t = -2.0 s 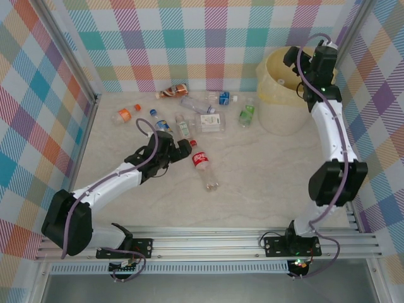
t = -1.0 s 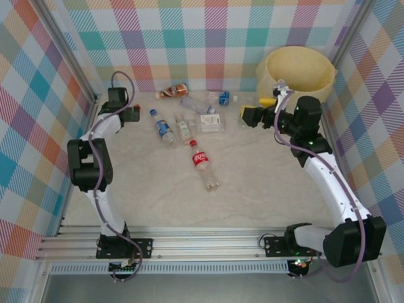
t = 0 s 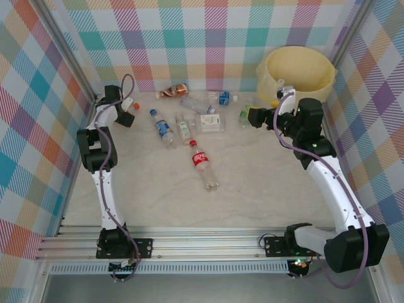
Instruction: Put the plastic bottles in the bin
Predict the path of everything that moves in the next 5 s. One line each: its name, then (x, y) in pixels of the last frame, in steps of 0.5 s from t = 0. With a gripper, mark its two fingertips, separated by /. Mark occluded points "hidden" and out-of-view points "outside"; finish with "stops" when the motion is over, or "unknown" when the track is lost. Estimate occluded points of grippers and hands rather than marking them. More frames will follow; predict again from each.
orange-label bottle with orange cap: (124, 114) (131, 110) (138, 107) (175, 114) (202, 118) (215, 118) (216, 119) (228, 115) (250, 94) (274, 68) (293, 58)
robot's left gripper: (114, 115)/(127, 122) (119, 123)/(129, 126) (127, 113)/(138, 112) (174, 125)/(183, 123) (207, 129)/(212, 129) (216, 129)/(219, 130) (217, 130)/(220, 131) (215, 130)/(223, 132) (194, 127)/(210, 125) (176, 134)/(194, 127) (173, 136)/(190, 128)
robot's right gripper: (250, 108)/(271, 104) (252, 107)/(273, 104) (247, 105)/(265, 105) (235, 110)/(250, 110) (216, 116)/(227, 112) (211, 116)/(220, 112) (211, 114)/(216, 113) (220, 110)/(228, 109) (244, 97)/(255, 97) (273, 59)/(285, 60) (290, 42)/(302, 45)

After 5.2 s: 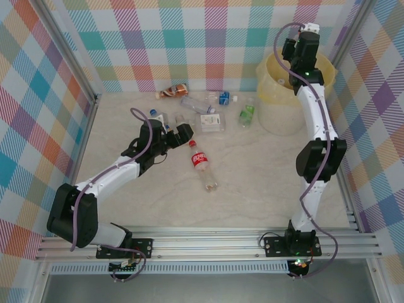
orange-label bottle with orange cap: (299, 57) hidden hidden hidden hidden (293, 93) stops
robot's left gripper: (173, 137)/(189, 129) (171, 140)/(187, 131) (167, 142)/(184, 132) (163, 145)/(180, 133) (162, 148)/(179, 136) (162, 149)/(178, 137) (162, 151)/(178, 139) (161, 154)/(178, 142) stops
robot's right gripper: (292, 41)/(305, 44) (294, 55)/(312, 58) (291, 59)/(313, 63) (275, 62)/(299, 65) (232, 89)/(251, 85) (224, 109)/(244, 109) (233, 119)/(250, 122) (236, 113)/(253, 118) (238, 118)/(252, 122) (237, 126)/(247, 128) (234, 132)/(245, 132)

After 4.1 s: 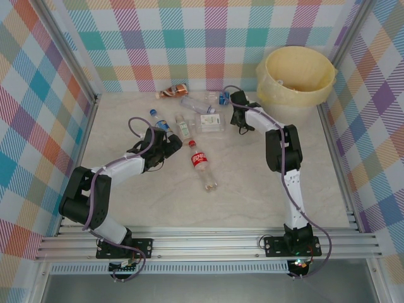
green-label bottle with white cap: hidden hidden hidden (237, 101) (255, 68) (299, 57) (318, 59) (323, 61) (308, 87) hidden (306, 93)
robot's left gripper: (160, 155)/(176, 143) (160, 155)/(176, 143) (161, 154)/(177, 142) (163, 151)/(178, 138) (162, 148)/(177, 135) (163, 145)/(178, 133) (163, 145)/(177, 133) (161, 145)/(176, 133) (160, 145)/(175, 133) (157, 151)/(173, 138) (157, 152)/(173, 139)
robot's right gripper: (238, 121)/(250, 124) (235, 126)/(246, 128) (234, 132)/(244, 131) (233, 119)/(243, 117) (248, 87)/(259, 86) (285, 74)/(297, 77) (306, 72)/(317, 77) (307, 70)/(322, 77) (312, 70)/(330, 80) (288, 79)/(306, 87) (248, 106)/(265, 104)

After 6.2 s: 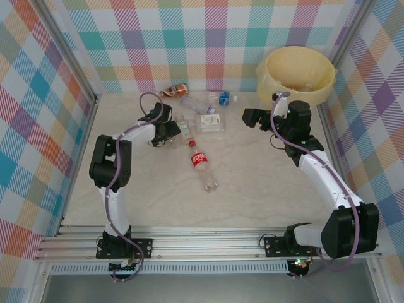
blue-label bottle with blue cap: (163, 129) (163, 130) (162, 131) (181, 123) (200, 115) (215, 115) (225, 117) (227, 118) (238, 109) (263, 86) (287, 62)
robot's left gripper: (159, 139)/(173, 131) (160, 145)/(170, 140) (159, 147)/(169, 143) (159, 133)/(170, 130) (198, 131)/(205, 133) (216, 128)/(221, 130) (223, 133)/(227, 136) (222, 135)/(227, 138) (217, 130)/(227, 136) (166, 127)/(188, 121) (141, 142)/(162, 130)
robot's right gripper: (244, 111)/(261, 111) (243, 111)/(260, 112) (243, 111)/(260, 112) (237, 115)/(254, 114) (221, 112)/(234, 110) (214, 112)/(226, 111) (216, 105)/(229, 108) (217, 104)/(225, 107) (238, 99)/(247, 102) (261, 81)/(274, 83) (287, 44)/(301, 47)

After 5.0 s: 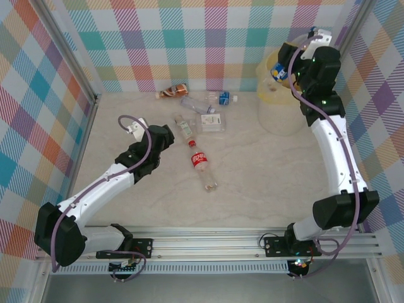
blue-label bottle with blue cap: (287, 62) (292, 54) (295, 61) (293, 76) (292, 88) stops
Coca-Cola bottle with red cap: (203, 166) (203, 166) (203, 166) (203, 166) (203, 166) (203, 166) (203, 166) (203, 166) (203, 166) (206, 162) (217, 143)
robot's left gripper: (141, 142)/(162, 130) (138, 144)/(158, 131) (135, 147)/(155, 133) (135, 149)/(155, 135) (140, 151)/(160, 139) (149, 150)/(169, 138) (157, 155)/(176, 143) (152, 157)/(169, 143) (151, 157)/(168, 143) (150, 158)/(167, 144) (154, 159)/(171, 145)
robot's right gripper: (287, 44)/(301, 47) (292, 31)/(307, 32) (291, 46)/(306, 46) (272, 55)/(292, 56) (262, 58)/(285, 59) (242, 88)/(261, 88) (220, 128)/(240, 128) (191, 158)/(210, 154) (192, 163)/(209, 158) (195, 164)/(207, 158) (203, 158)/(213, 153)

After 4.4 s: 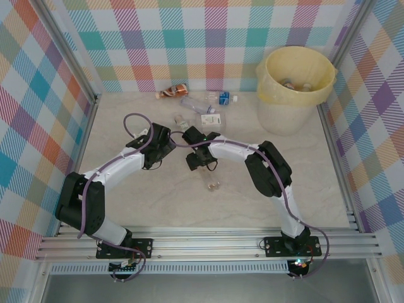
Coca-Cola bottle with red cap: (203, 165) (215, 147) (226, 128) (242, 103) (276, 58) (302, 46) (309, 53) (305, 65) (300, 76) (299, 81) (299, 81)
robot's left gripper: (150, 158)/(167, 144) (152, 159)/(169, 145) (157, 159)/(174, 145) (167, 152)/(183, 139) (169, 148)/(184, 135) (169, 148)/(185, 135) (169, 148)/(185, 135) (169, 149)/(184, 136) (169, 150)/(185, 137) (173, 146)/(191, 135) (176, 138)/(196, 132)
robot's right gripper: (194, 164)/(207, 158) (201, 160)/(212, 155) (215, 138)/(227, 135) (231, 97)/(244, 95) (267, 46)/(282, 45) (300, 30)/(315, 31) (303, 44)/(318, 45) (292, 62)/(312, 64) (285, 59)/(308, 62) (275, 65)/(294, 70) (270, 88)/(286, 94)

